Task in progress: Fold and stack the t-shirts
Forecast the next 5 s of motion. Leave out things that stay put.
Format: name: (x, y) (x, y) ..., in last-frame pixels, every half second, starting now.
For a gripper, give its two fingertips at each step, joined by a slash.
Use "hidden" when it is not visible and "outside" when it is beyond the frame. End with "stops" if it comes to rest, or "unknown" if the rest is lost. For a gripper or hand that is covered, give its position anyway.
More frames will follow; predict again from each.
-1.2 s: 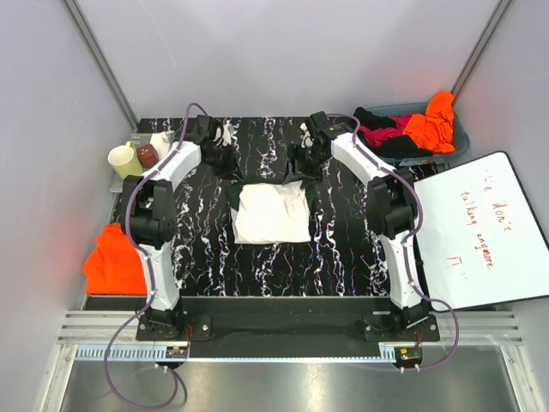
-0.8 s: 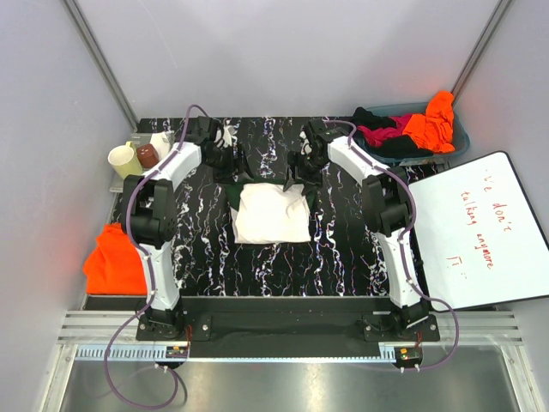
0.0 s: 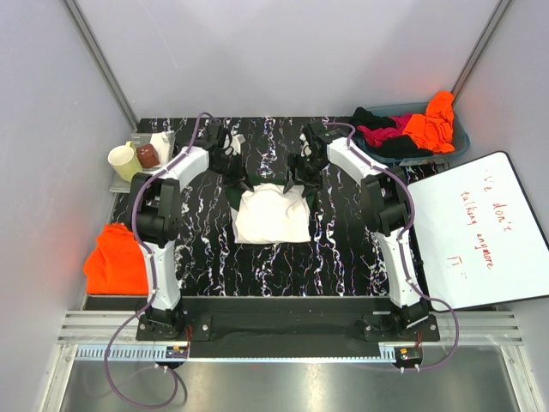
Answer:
white and green folded t-shirt: (271, 211) (271, 210) (271, 210) (265, 211) (249, 213) (233, 215) (196, 230) (164, 233) (144, 239) (134, 243) (128, 248)
robot's left gripper: (252, 189)/(252, 189) (242, 187)/(242, 187) (216, 188)/(239, 182) (220, 238)/(241, 227) (250, 218)/(251, 217) (219, 222)/(220, 221) (167, 237)/(169, 237) (137, 244)/(138, 243) (120, 242)/(121, 241) (108, 251)/(109, 250) (83, 268)/(104, 239)
robot's right gripper: (285, 192)/(302, 196) (285, 194)/(302, 198) (285, 190)/(308, 194) (292, 194)/(316, 198) (297, 193)/(321, 197) (307, 195)/(332, 199) (306, 195)/(329, 199) (303, 195)/(325, 199) (301, 192)/(323, 197) (300, 194)/(321, 199) (300, 196)/(322, 202)

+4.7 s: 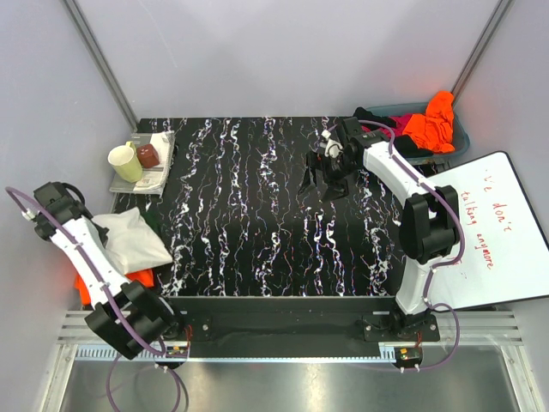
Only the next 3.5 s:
white and green folded t-shirt: (130, 243) (127, 251) (125, 255) stops
robot's left gripper: (97, 252)/(99, 250) (101, 247)/(121, 219) (172, 239)/(172, 239) (160, 245)/(160, 245) (160, 232)/(160, 232) (174, 203)/(189, 188) (209, 191)/(235, 187) unknown
robot's right gripper: (300, 195)/(322, 201) (300, 197)/(322, 203) (300, 200)/(322, 206) (300, 202)/(322, 208) (301, 202)/(322, 208) (302, 199)/(325, 205) (314, 192)/(339, 195) unknown

